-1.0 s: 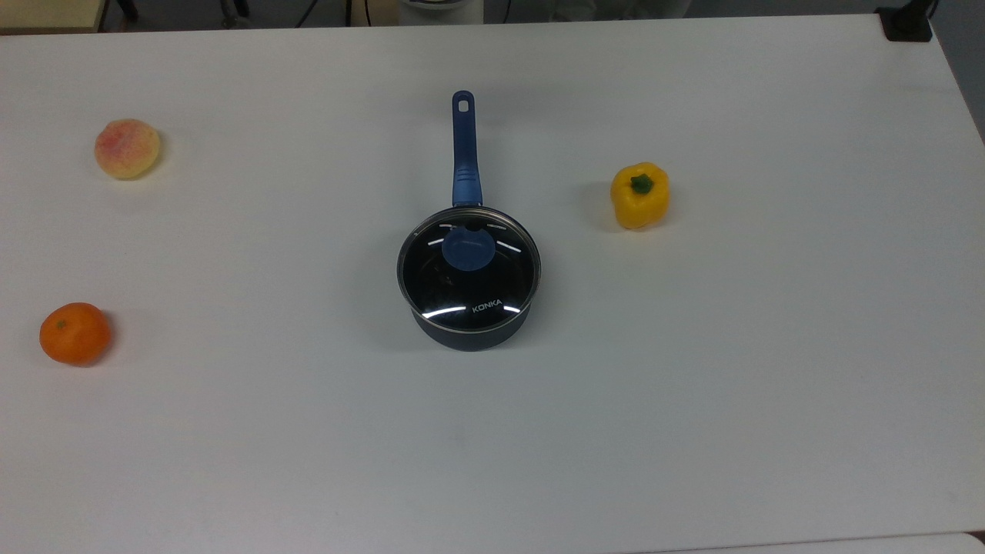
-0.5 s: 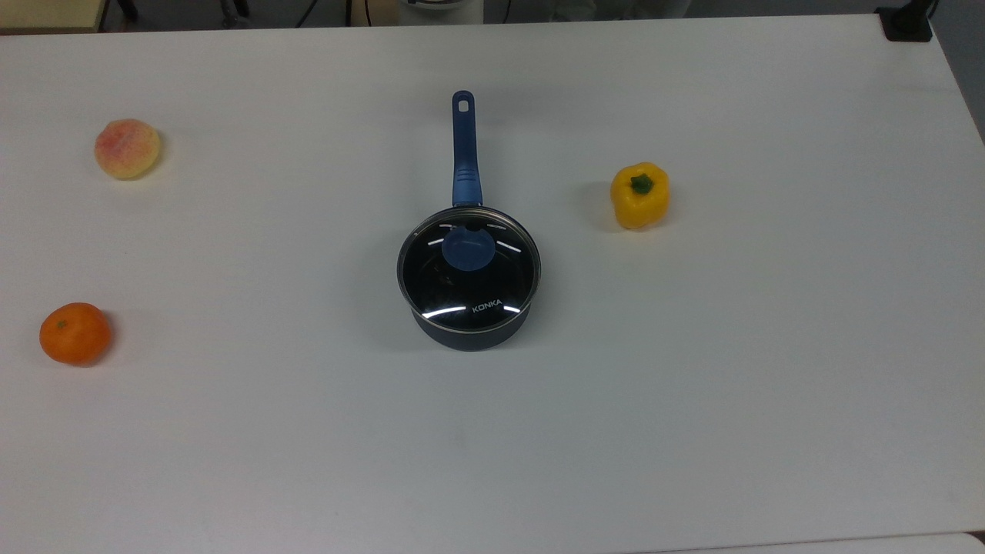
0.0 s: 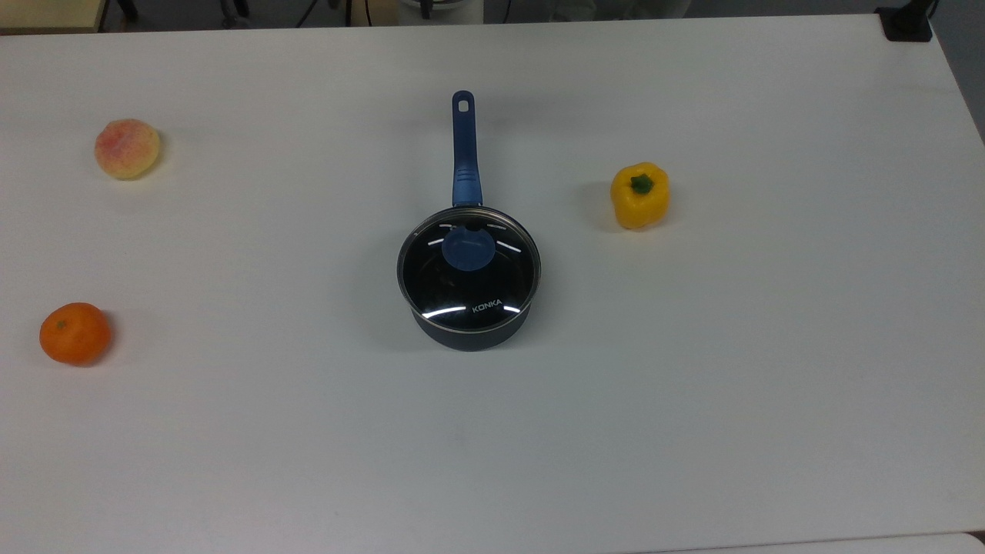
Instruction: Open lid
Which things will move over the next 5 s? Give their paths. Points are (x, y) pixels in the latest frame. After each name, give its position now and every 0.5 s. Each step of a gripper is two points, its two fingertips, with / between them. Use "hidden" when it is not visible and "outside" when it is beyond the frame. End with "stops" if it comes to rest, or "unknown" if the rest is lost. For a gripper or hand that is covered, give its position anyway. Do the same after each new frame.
glass lid with blue knob: (469, 269) (469, 269) (469, 269) (469, 269) (469, 269) (475, 270) (491, 272) (490, 267) (464, 229) (390, 145) (340, 111)
black two-finger gripper: (334, 8)/(426, 18) (368, 76)/(459, 85) (391, 153)/(479, 164) (409, 210)/(492, 222) (431, 241)/(511, 248) (433, 251)/(509, 259) (450, 251)/(507, 259) (448, 243)/(506, 252) (418, 201)/(479, 212) (341, 131)/(398, 137) (296, 103)/(349, 107)

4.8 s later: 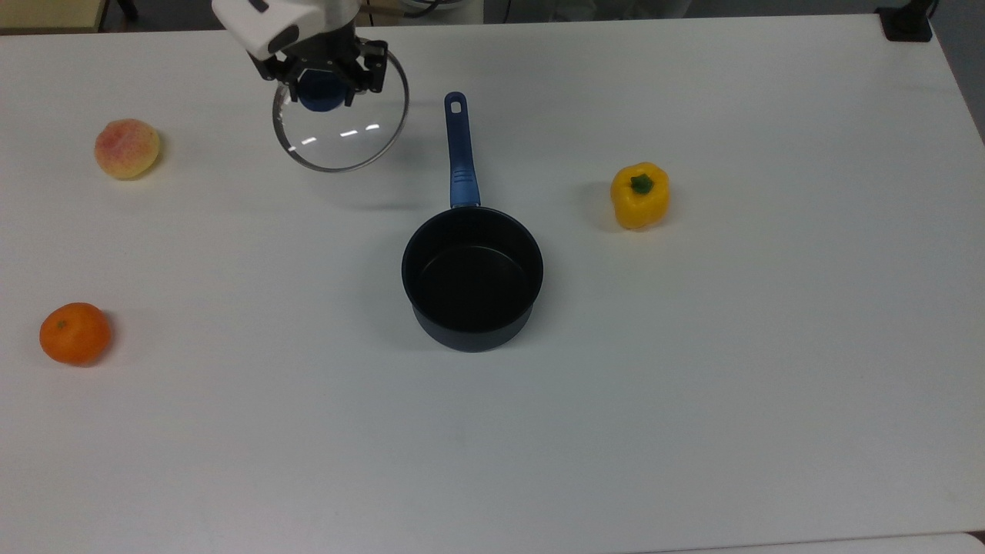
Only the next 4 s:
glass lid with blue knob: (340, 111) (340, 114) (359, 147) (369, 154) stops
black two-finger gripper: (294, 100)/(349, 105) (301, 110)/(351, 115) (322, 135)/(368, 141) (333, 141)/(379, 148) (331, 139)/(394, 149) (301, 109)/(378, 127) (294, 46)/(380, 69) (318, 7)/(409, 27) (329, 14)/(425, 25)

